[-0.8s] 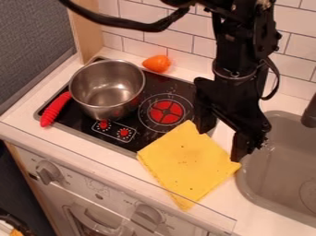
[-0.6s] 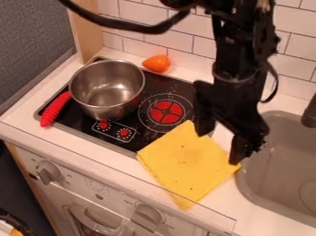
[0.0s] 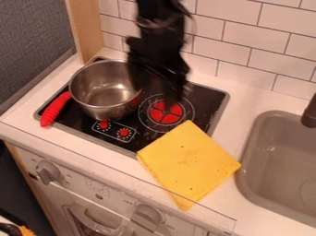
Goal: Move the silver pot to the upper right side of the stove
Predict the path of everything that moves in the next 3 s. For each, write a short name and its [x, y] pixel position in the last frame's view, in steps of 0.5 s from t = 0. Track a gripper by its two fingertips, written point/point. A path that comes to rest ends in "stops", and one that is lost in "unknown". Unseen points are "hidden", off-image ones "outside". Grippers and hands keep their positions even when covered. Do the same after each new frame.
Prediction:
silver pot: [107, 90] [107, 90] [110, 89] [117, 88] [179, 82] [211, 84] [211, 88]
black robot gripper: [138, 89]/[168, 107] [130, 97]/[151, 111] [128, 102]/[141, 111] [136, 101]/[142, 106] [198, 96]/[203, 101] [226, 99]/[235, 107] [223, 93]/[243, 110]

